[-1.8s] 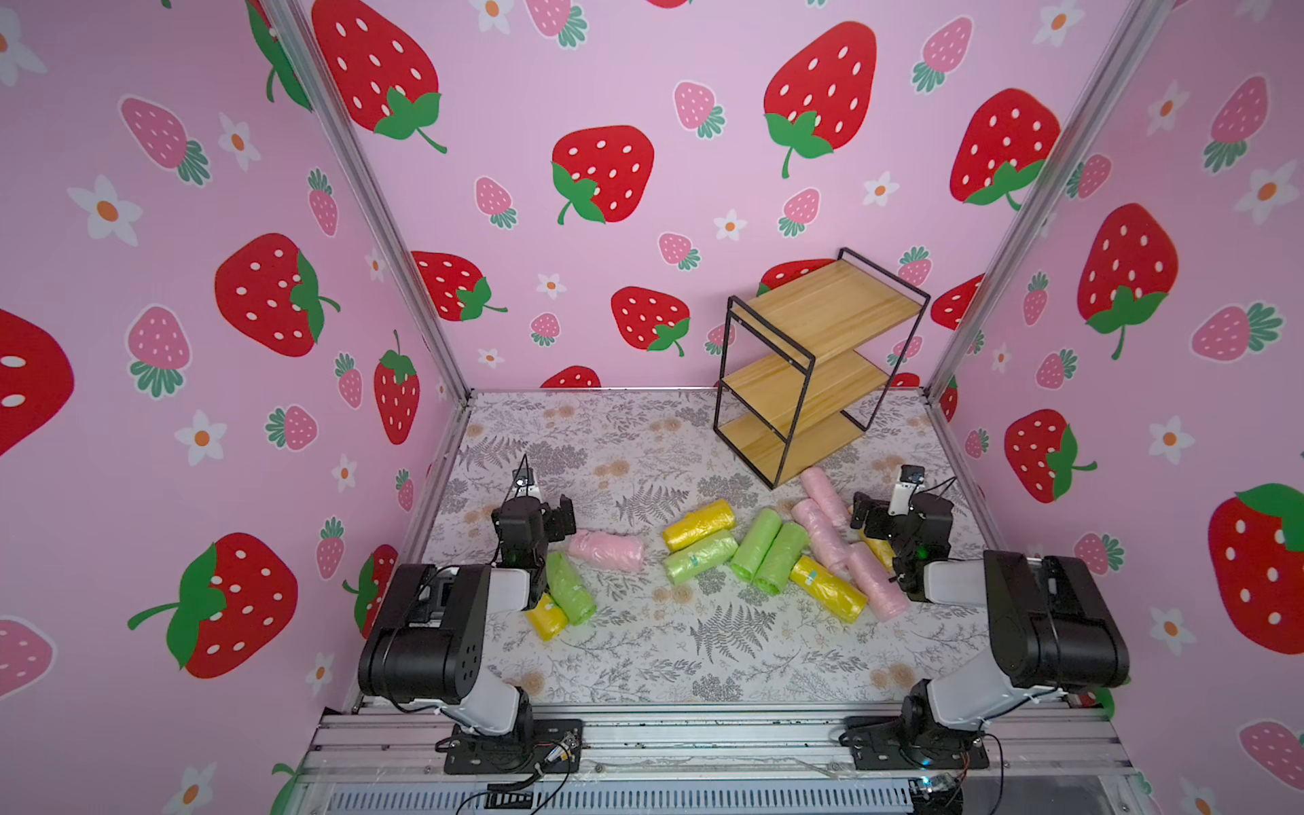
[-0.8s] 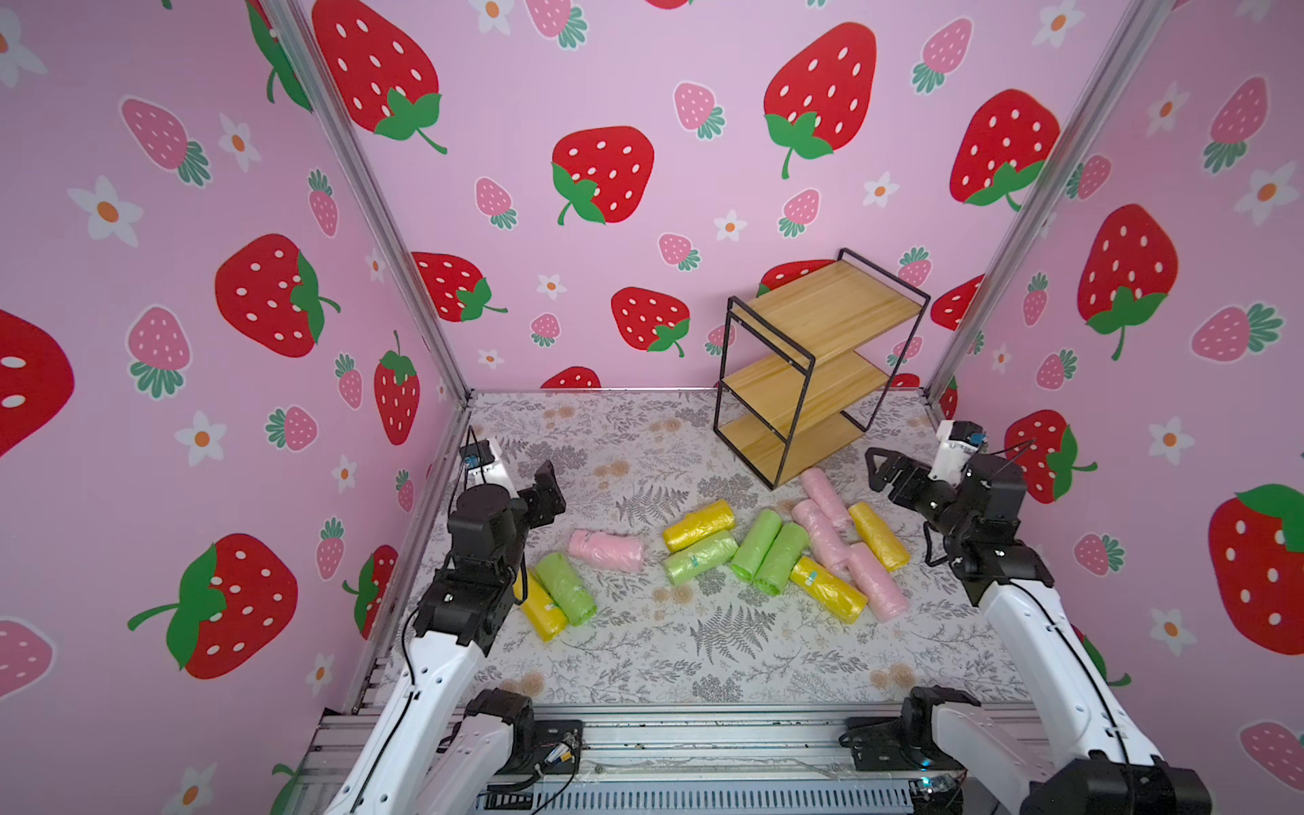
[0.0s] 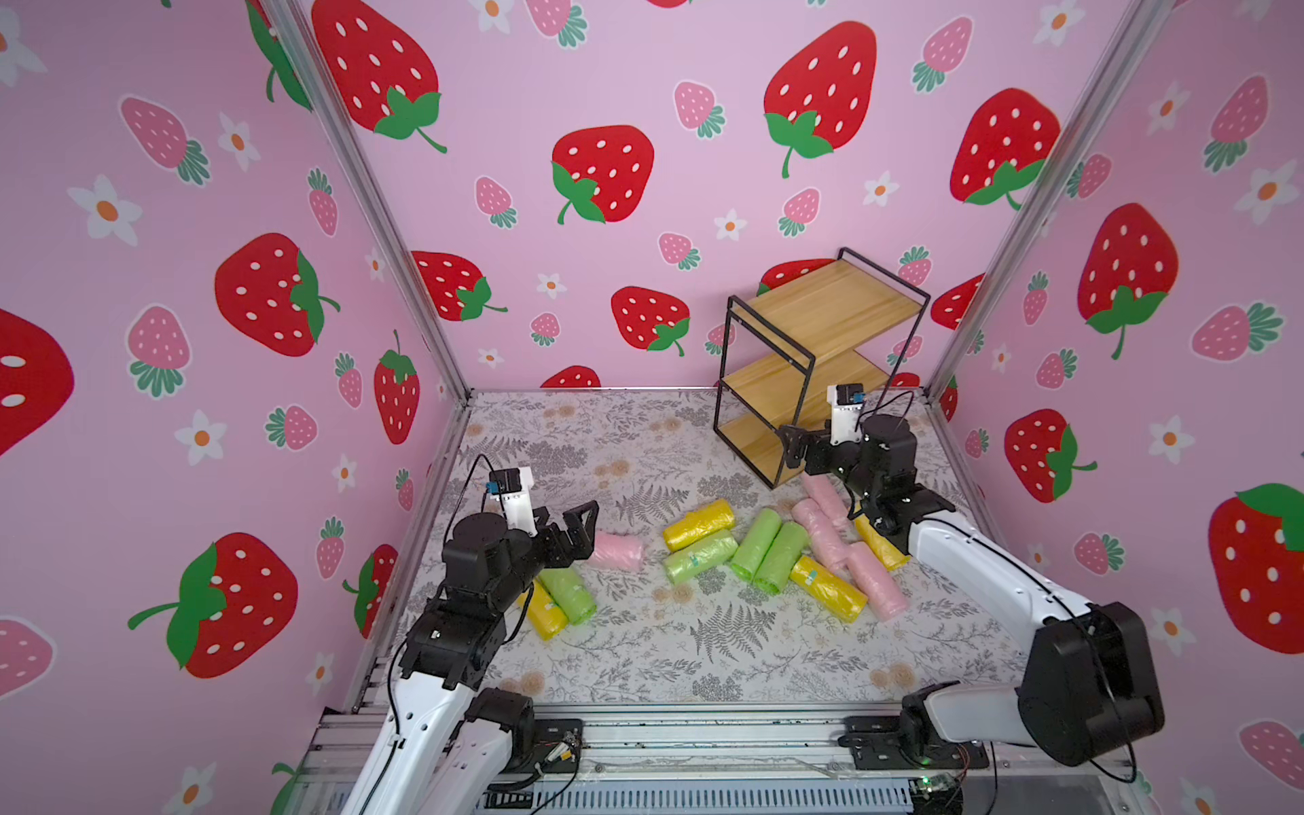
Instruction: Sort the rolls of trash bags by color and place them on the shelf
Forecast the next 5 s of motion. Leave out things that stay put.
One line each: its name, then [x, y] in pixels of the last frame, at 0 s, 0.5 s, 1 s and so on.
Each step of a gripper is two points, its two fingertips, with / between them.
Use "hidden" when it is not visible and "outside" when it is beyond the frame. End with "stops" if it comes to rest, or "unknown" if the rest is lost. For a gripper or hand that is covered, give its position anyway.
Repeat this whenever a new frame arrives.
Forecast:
wooden three-tier shelf: [815, 367] [815, 367] [796, 373] [776, 380] [740, 384] [728, 387] stops
robot's left gripper: [549, 510]/[597, 506] [553, 508]/[600, 505] [551, 508]/[598, 506] [544, 514]/[591, 511] [531, 527]/[582, 521] [523, 533]/[576, 524] [520, 543]/[573, 530] [563, 565]/[614, 560] stops
robot's right gripper: [778, 429]/[822, 423] [778, 405]/[816, 401] [774, 403]/[784, 402] [713, 408]/[720, 406] [647, 413]/[654, 412] [617, 421]/[660, 413] [681, 505]/[727, 507] [758, 571]/[798, 586] [770, 564]/[796, 578] [759, 569]/[785, 582] [756, 574]/[790, 587]

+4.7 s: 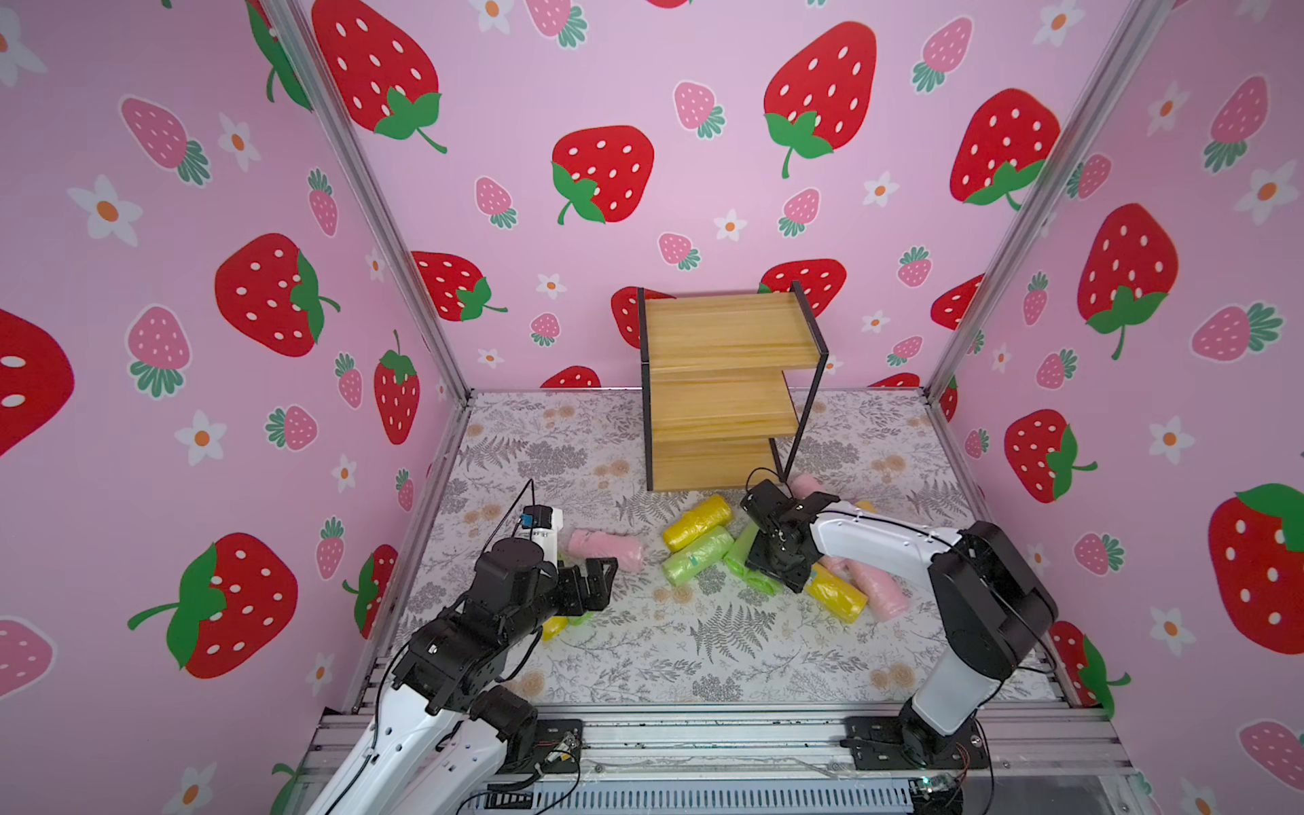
green trash bag roll: [778, 558] [776, 562] [782, 564] [770, 548] [752, 551] [733, 553] [722, 557] [702, 556] [677, 548] stops
robot's left gripper: [566, 565]/[617, 563] [567, 565]/[618, 564] [572, 566]/[622, 567] [646, 534]/[674, 536] [705, 527]/[723, 534] [721, 525]/[733, 533] [727, 524]/[731, 526] [694, 524]/[699, 519] [661, 528]/[664, 518] stops
robot's right gripper: [759, 570]/[785, 582] [759, 578]/[790, 590] [771, 584]/[786, 588] [757, 576]/[768, 577] [730, 592]/[738, 589] [720, 592]/[725, 587] [719, 589]/[725, 585] [728, 571]/[755, 563] [714, 564]/[744, 564] [683, 557]/[714, 559] [682, 559]/[689, 559]

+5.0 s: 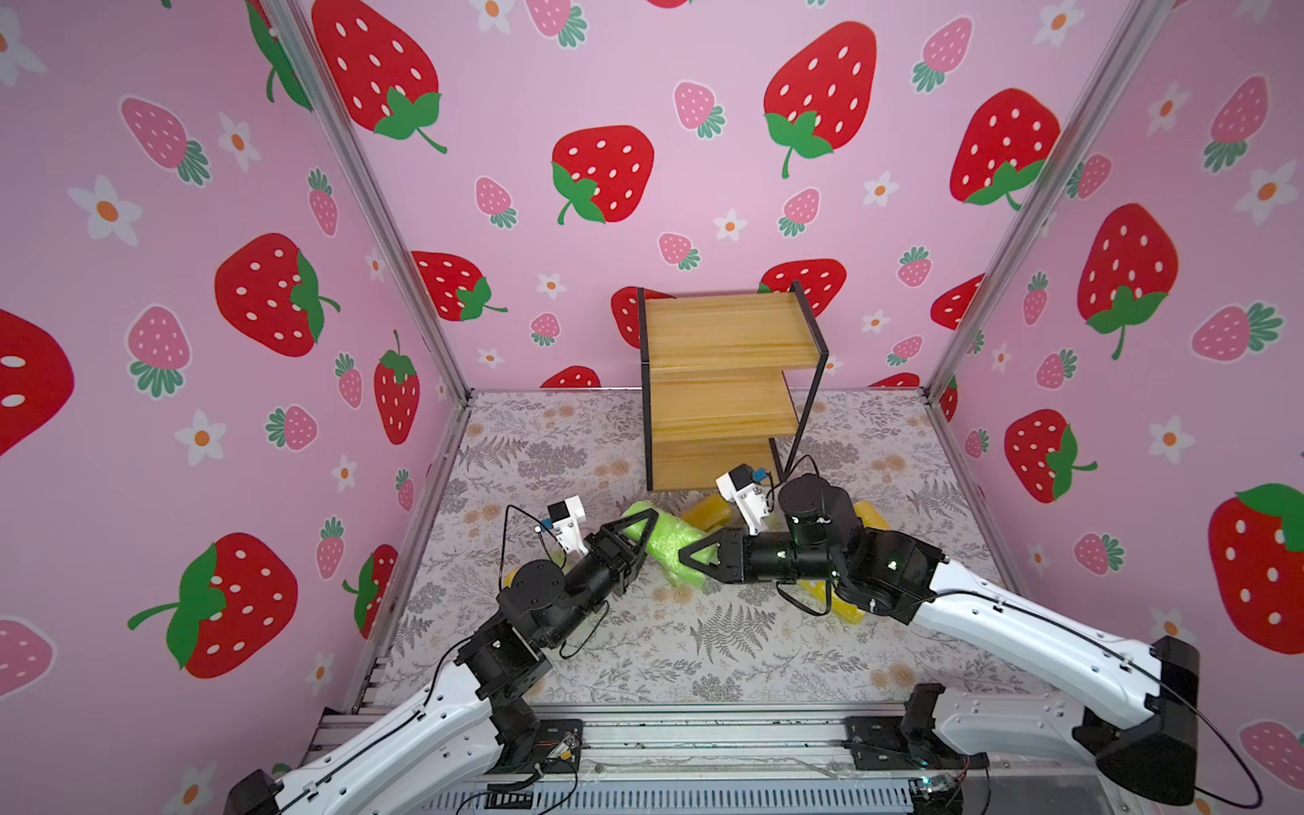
green trash bag roll: [670, 542] [734, 446] [777, 348] [784, 326] stops
robot's left gripper: [654, 525]/[655, 514] [608, 523]/[624, 497] [580, 530]/[611, 508] [603, 538]/[642, 520] [611, 540]/[651, 524] [616, 543]/[663, 533] [626, 564]/[672, 557] stops
robot's right gripper: [682, 559]/[689, 559] [725, 494]/[732, 495] [786, 342]/[794, 346] [785, 335]/[793, 339] [778, 319]/[810, 332] [806, 326]/[851, 336] [796, 503]/[833, 524] [742, 540]/[777, 560] [729, 538]/[761, 554] [732, 549]/[761, 561] [740, 551]/[768, 558]

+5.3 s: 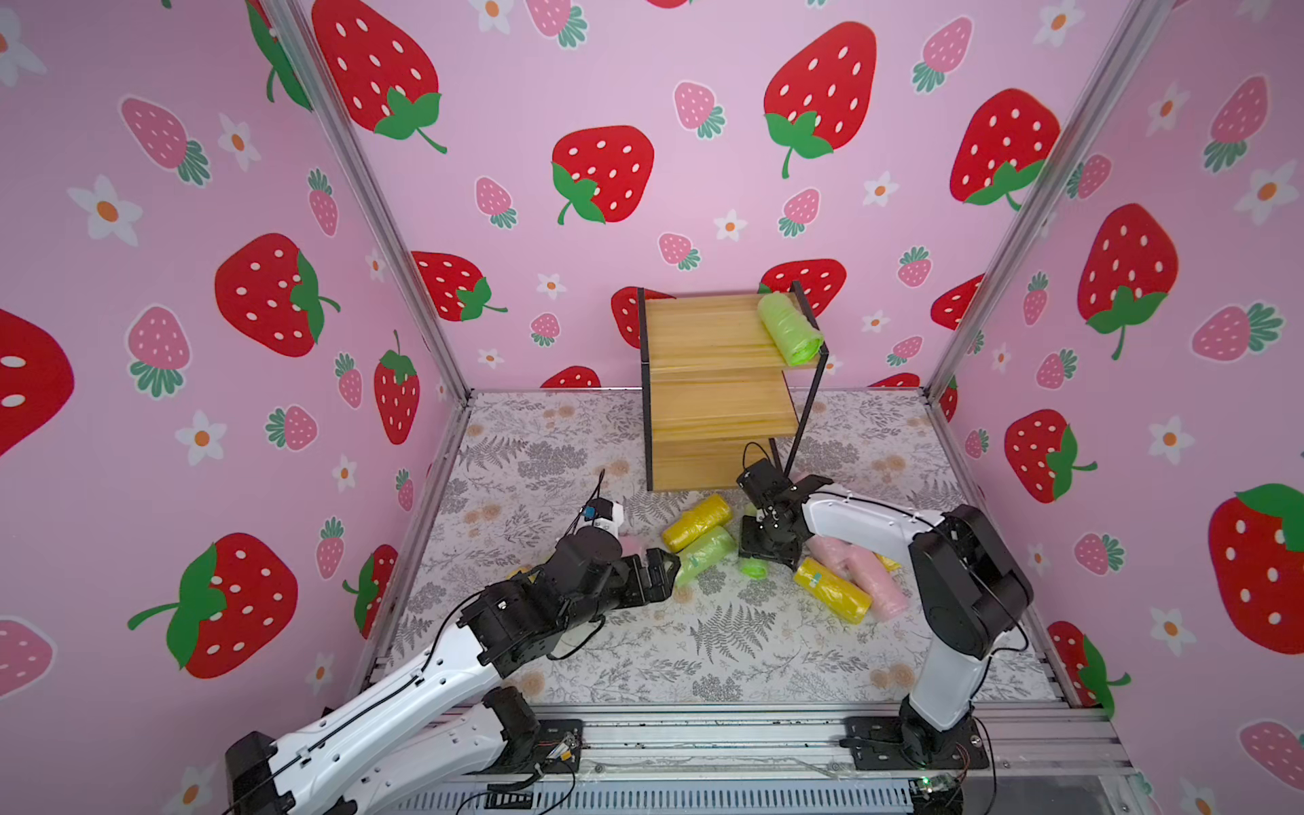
green trash bag roll: [758, 542] [763, 538] [753, 540] [726, 548] [721, 550] [688, 553] [665, 555] [682, 513] [720, 422] [758, 330] [753, 316]
robot's left gripper: [630, 571]/[679, 563] [636, 568]/[683, 558] [676, 543]/[710, 538] [704, 529]/[726, 522] [714, 520]/[719, 516] [664, 539]/[668, 529] [653, 540]/[655, 529] [652, 539]/[654, 528] [606, 545]/[619, 515] [567, 560]/[598, 535] [573, 569]/[613, 548]
robot's right gripper: [742, 552]/[766, 556] [748, 556]/[763, 557] [751, 555]/[761, 557] [724, 575]/[729, 574] [719, 566]/[728, 565] [725, 553]/[750, 554] [677, 570]/[710, 571] [659, 570]/[679, 570] [687, 535]/[695, 535] [752, 340]/[762, 344] [746, 333]/[756, 339]

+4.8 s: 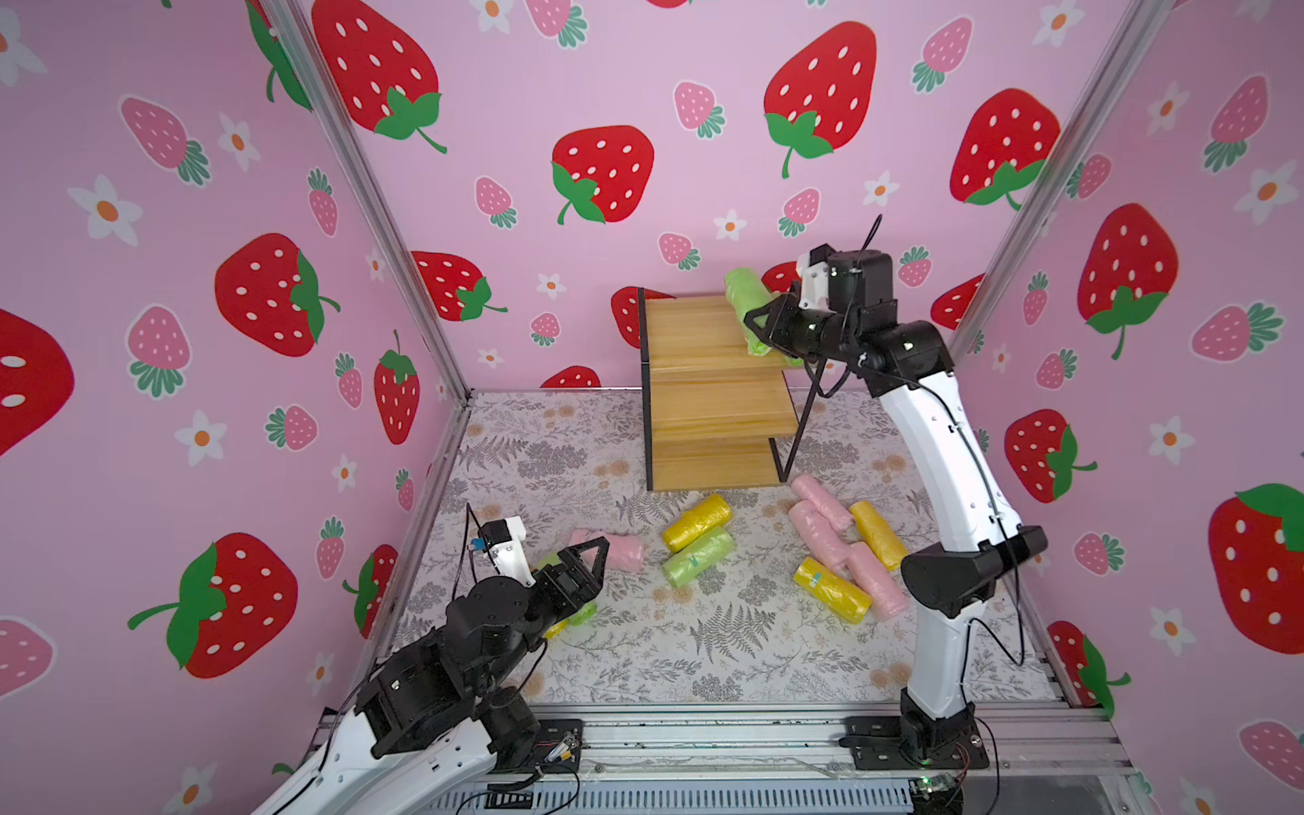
robot's left gripper: [572, 565]/[608, 542] [580, 570]/[626, 551] [597, 566]/[650, 555] [650, 550]/[701, 556] [699, 546]/[738, 560] [708, 539]/[745, 555] [698, 533]/[736, 551] [699, 540]/[734, 560] [701, 544]/[731, 561] [709, 558]/[722, 562] [697, 562]/[709, 557]
robot's right gripper: [748, 317]/[757, 322] [737, 318]/[767, 335] [780, 306]/[811, 319] [818, 467]/[859, 473] [856, 547]/[898, 557] [860, 567]/[904, 581] [857, 567]/[902, 581] [857, 568]/[902, 582] [854, 569]/[899, 584] [853, 573]/[895, 590] [766, 593]/[802, 601]

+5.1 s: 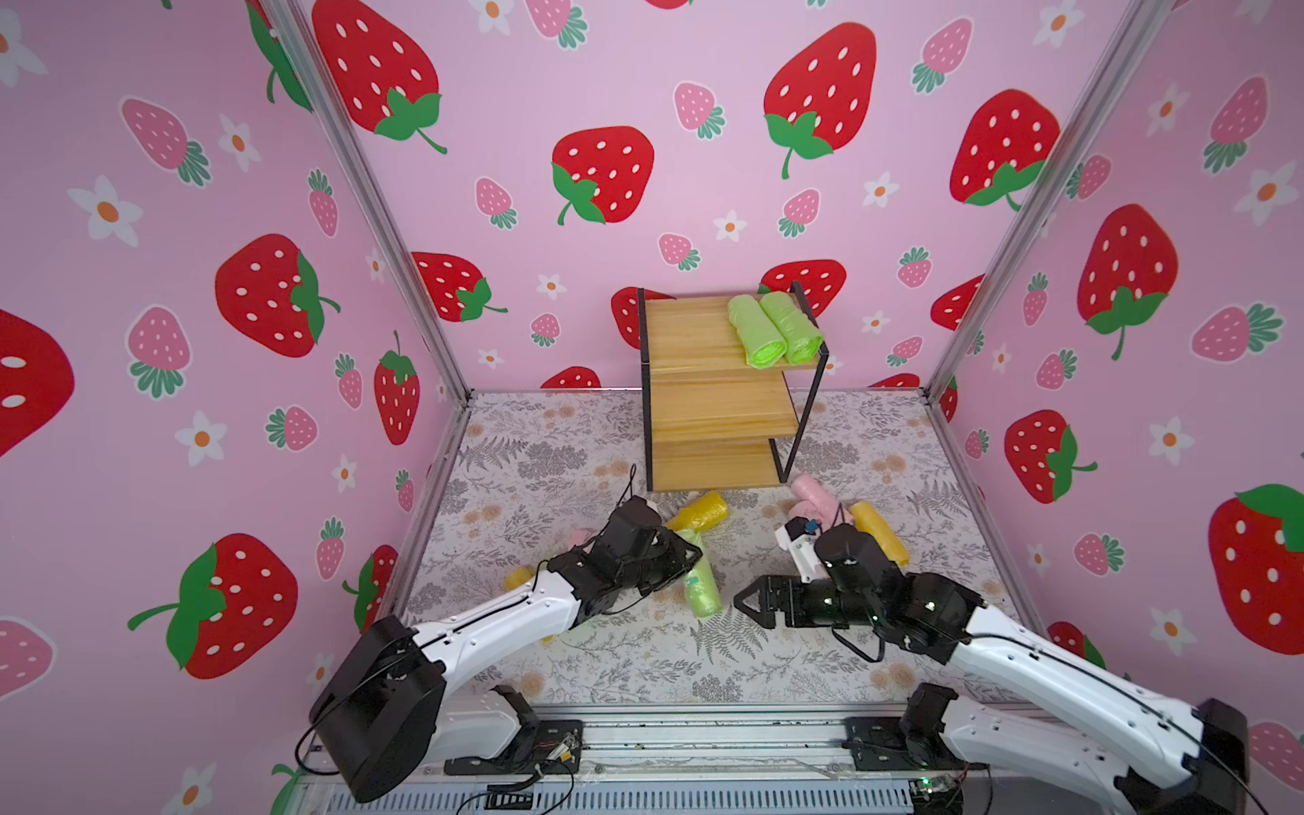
light green trash bag roll: [697, 573] [681, 556] [681, 564] [674, 568] [678, 577] [707, 438] [736, 299] [723, 312] [703, 324] stops
robot's left gripper: [690, 561]/[701, 553] [673, 547]/[681, 537] [673, 559]/[680, 548] [668, 561]/[674, 550] [642, 571]/[663, 534] [605, 552]/[639, 523] [598, 561]/[640, 539] [609, 561]/[657, 546] [609, 561]/[659, 549] [625, 554]/[673, 558] [671, 519]/[715, 534]
robot's right gripper: [734, 603]/[773, 604] [676, 601]/[721, 587] [677, 594]/[710, 583] [675, 600]/[699, 593] [681, 600]/[694, 597] [720, 475]/[734, 477] [730, 311]/[742, 317] [717, 327]/[732, 338] [725, 307]/[749, 324] [782, 383]/[808, 392] [824, 522]/[853, 533]

